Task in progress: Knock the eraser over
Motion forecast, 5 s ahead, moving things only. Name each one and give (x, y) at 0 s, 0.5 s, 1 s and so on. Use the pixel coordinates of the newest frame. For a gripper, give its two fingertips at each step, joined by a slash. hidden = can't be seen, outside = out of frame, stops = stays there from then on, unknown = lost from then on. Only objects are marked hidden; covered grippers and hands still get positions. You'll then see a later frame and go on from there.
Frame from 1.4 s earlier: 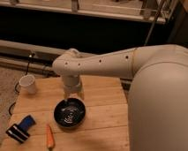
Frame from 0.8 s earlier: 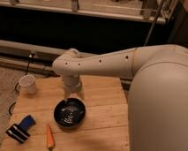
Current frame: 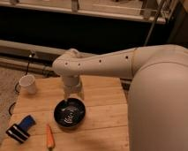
robot's right gripper: (66, 99)/(84, 97) (66, 99)/(84, 97) (66, 99)/(84, 97) (66, 99)/(84, 97) (59, 99)/(78, 95) (36, 109)/(56, 97) (16, 124)/(37, 104) outside/(8, 114) outside outside outside

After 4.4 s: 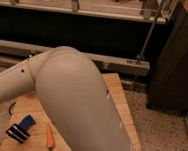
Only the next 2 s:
black eraser with white stripes: (18, 134) (18, 134) (18, 134) (22, 129) (41, 118)
robot's right gripper: outside outside outside (7, 132)/(9, 131) (21, 111)/(25, 109)

